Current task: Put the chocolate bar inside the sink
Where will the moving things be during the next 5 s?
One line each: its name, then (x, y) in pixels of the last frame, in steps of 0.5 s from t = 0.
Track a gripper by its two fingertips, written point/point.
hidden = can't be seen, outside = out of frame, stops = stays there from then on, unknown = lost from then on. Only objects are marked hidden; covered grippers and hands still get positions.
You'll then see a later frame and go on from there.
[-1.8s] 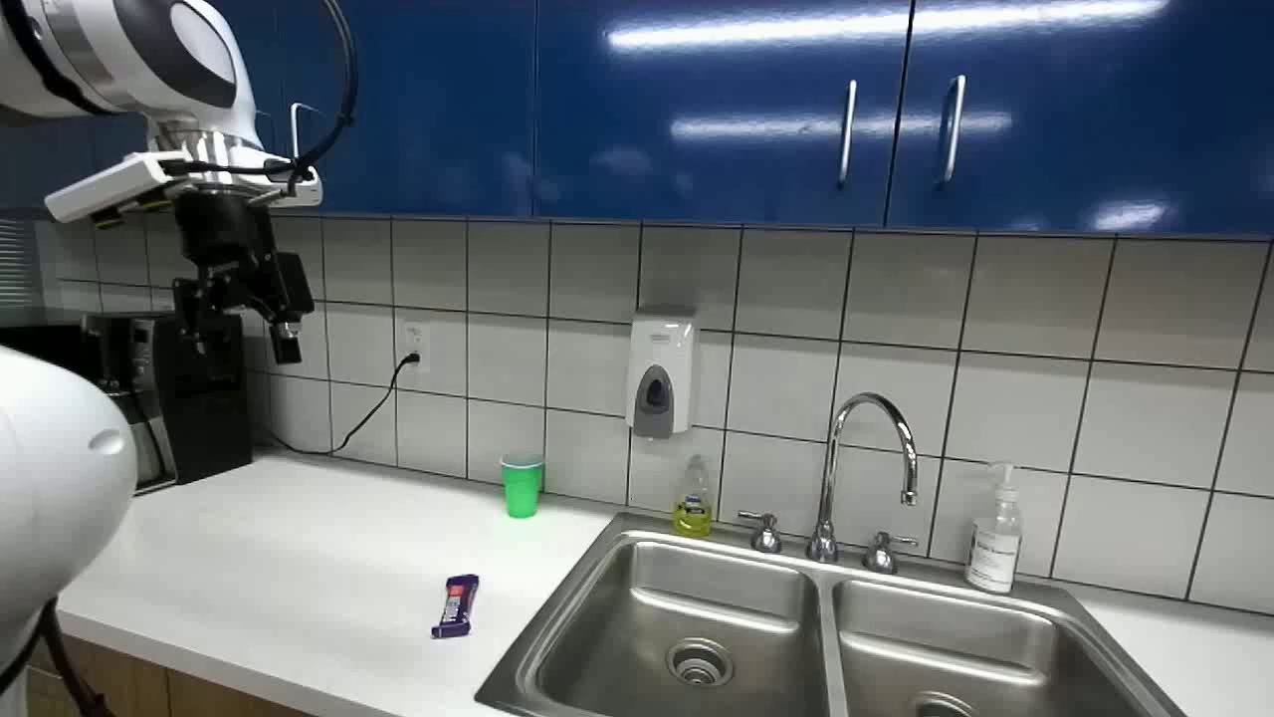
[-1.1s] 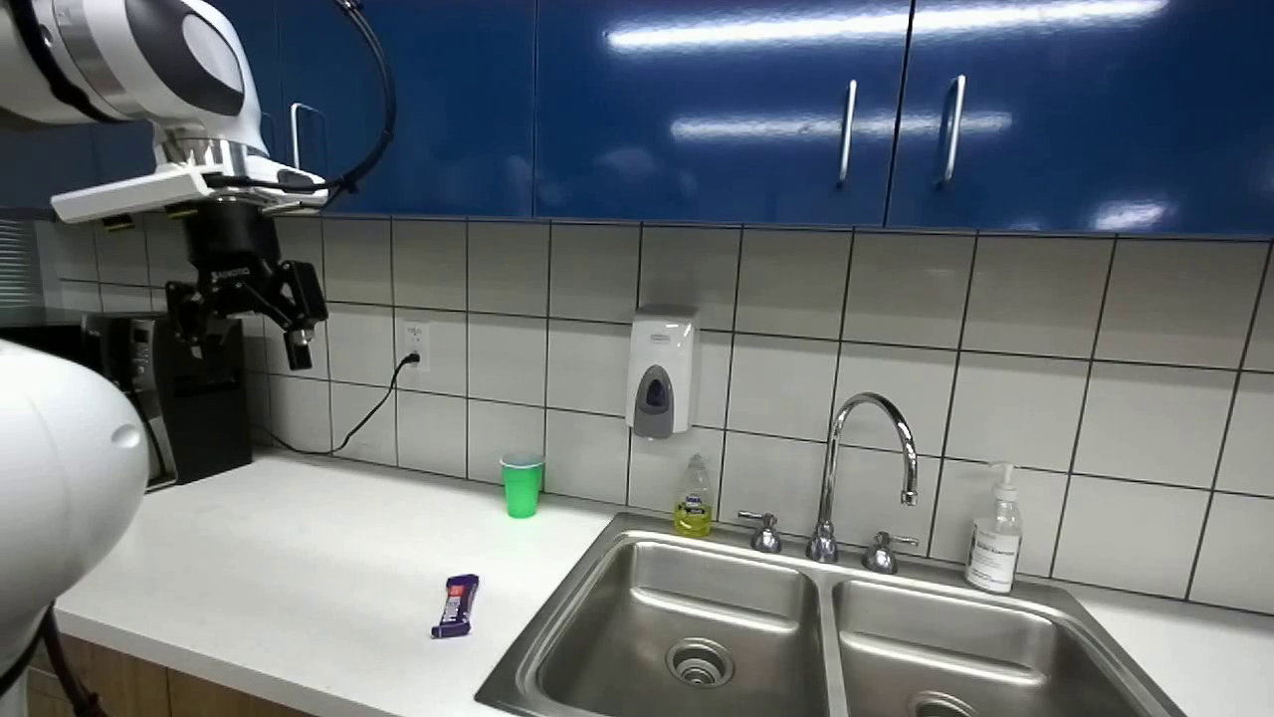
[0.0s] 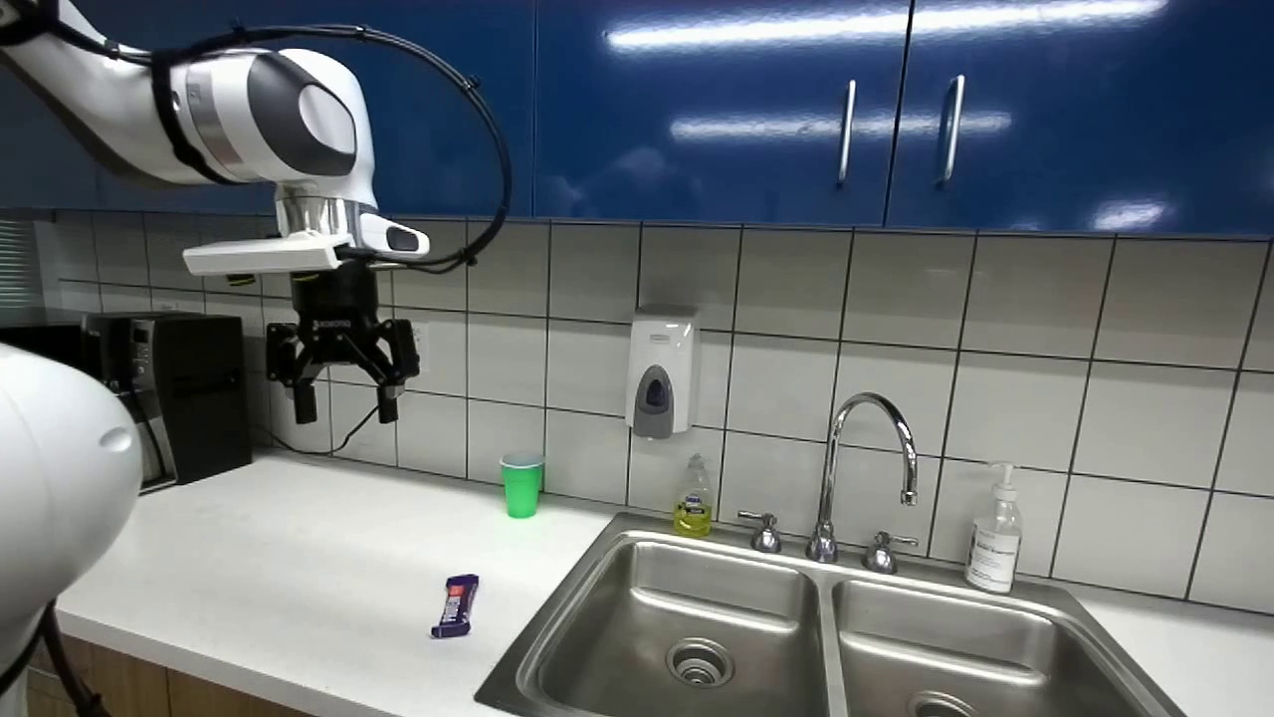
gripper: (389, 420)/(310, 422) (430, 469)/(354, 471) (450, 528)/(379, 529) (476, 558)/(409, 560) (488, 584)/(423, 587) (488, 583)/(423, 586) (485, 583)/(418, 591) (484, 589)/(417, 597) (487, 597)/(422, 605) stops

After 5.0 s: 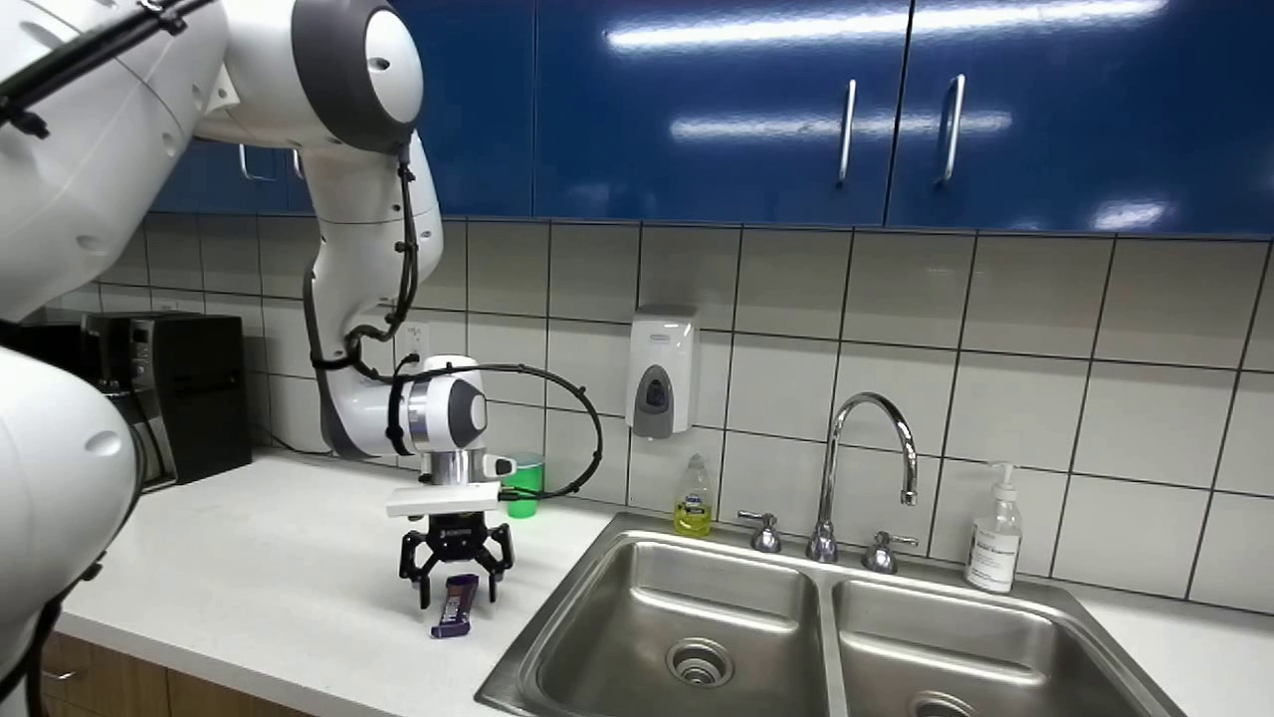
purple chocolate bar: (456, 605) (456, 605) (458, 605) (460, 605) (460, 605) (460, 585) (462, 570) (475, 568) (507, 578) (559, 593) (608, 591)
gripper: (492, 600)/(429, 608) (493, 601)/(430, 608) (492, 603)/(433, 610) (475, 617)/(450, 620) (474, 617)/(451, 620) (475, 599)/(452, 601) (475, 576)/(452, 579) (488, 571)/(466, 573) (519, 585)/(497, 585) (570, 604)/(547, 602) (644, 602)/(620, 599)

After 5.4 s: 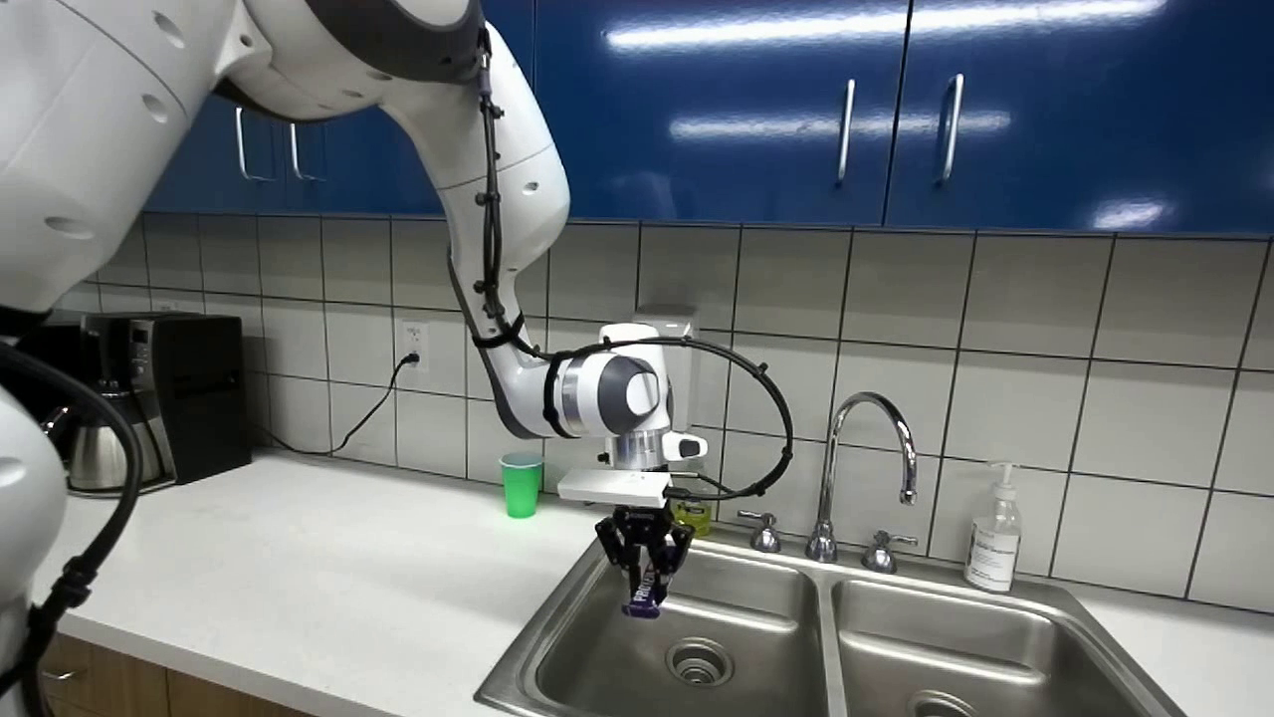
purple chocolate bar: (647, 590) (632, 619) (631, 649) (637, 673) (644, 692) (647, 700) (650, 705) stops
gripper: (662, 600)/(639, 598) (646, 631)/(624, 628) (642, 662)/(621, 659) (650, 687)/(628, 683) (657, 711)/(635, 706) outside outside outside/(626, 715) (683, 702)/(626, 691) (681, 673)/(624, 664) (675, 647)/(616, 638)

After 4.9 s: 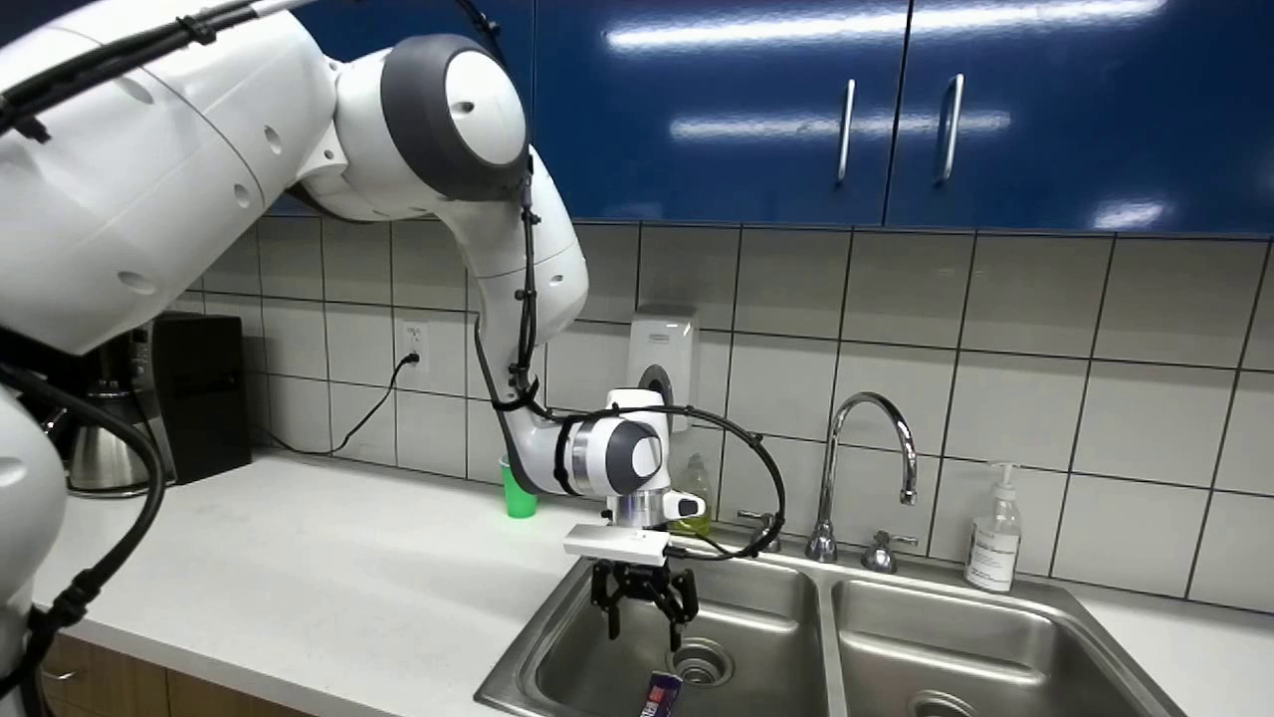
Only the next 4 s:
gripper: (675, 650)/(617, 641) (658, 621)/(598, 613) (612, 598)/(550, 594) (540, 584)/(476, 587) (467, 575)/(401, 582) (425, 575)/(359, 581) (409, 581)/(346, 584) stops

